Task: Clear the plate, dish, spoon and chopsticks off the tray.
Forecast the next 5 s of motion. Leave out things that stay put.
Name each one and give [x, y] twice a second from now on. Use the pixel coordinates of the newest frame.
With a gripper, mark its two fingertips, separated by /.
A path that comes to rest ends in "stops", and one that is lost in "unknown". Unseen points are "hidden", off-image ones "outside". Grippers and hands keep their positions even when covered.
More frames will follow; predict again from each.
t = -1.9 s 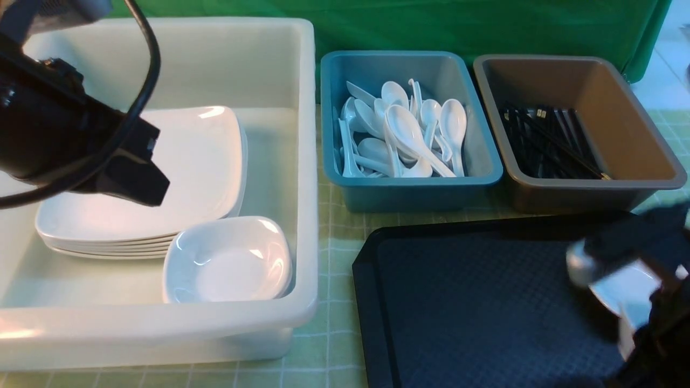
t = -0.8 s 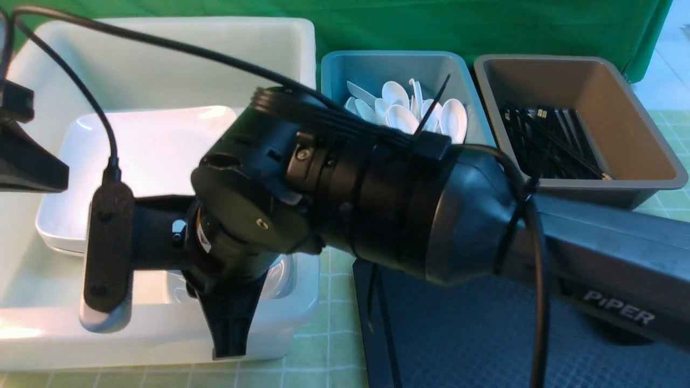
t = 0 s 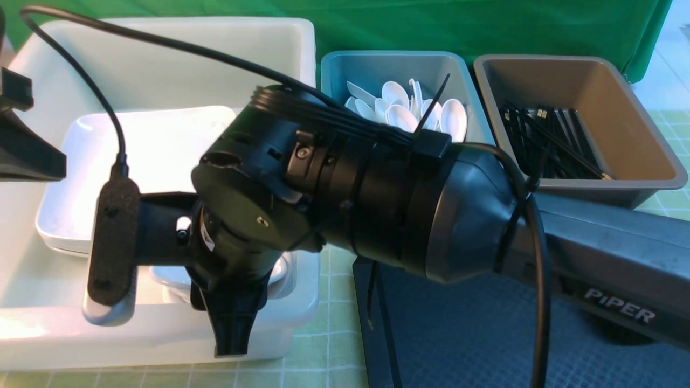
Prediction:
small white dish: hidden [637, 280] [637, 280] [637, 280] [637, 280] [641, 278] [583, 228] [398, 225] [227, 237] [224, 250] [223, 254]
robot's left gripper: [56, 165]/[57, 164] [57, 164]/[57, 164] [57, 164]/[58, 164] [57, 169]/[57, 169] [56, 169]/[58, 168] [56, 169]/[58, 168] [59, 180]/[61, 179] [61, 171]/[62, 170] [57, 161]/[58, 160] stops
robot's right gripper: [219, 296]/[221, 265] [221, 284]/[226, 244] [279, 248]/[290, 191] [630, 165]/[631, 164] [583, 297]/[615, 281] [598, 307]/[610, 299] [591, 268]/[593, 267] [284, 234]/[284, 230] [249, 266]/[248, 263] [250, 288]/[243, 260] [309, 225]/[311, 192]

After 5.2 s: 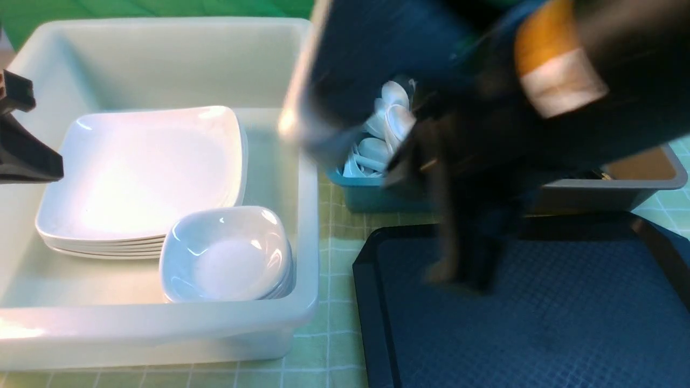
robot's left gripper: [51, 165]/[54, 164] [49, 168]/[52, 166] [50, 169]/[52, 168] [45, 170]/[45, 169] [34, 176]/[35, 176] [30, 178]/[31, 178] [36, 172]/[37, 172] [30, 222]/[31, 222] outside outside [1, 344]/[3, 344]
robot's right gripper: [401, 183]/[403, 176] outside [582, 313]/[583, 310] [558, 346]/[561, 338] [611, 316]/[618, 307] outside outside outside stops

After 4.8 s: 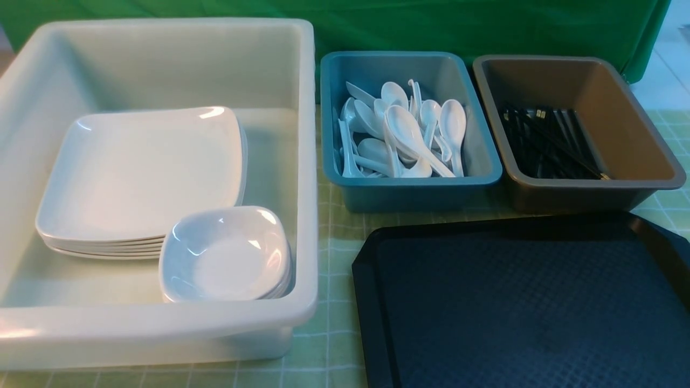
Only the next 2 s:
robot's left gripper: outside [25, 353]/[26, 353] stops

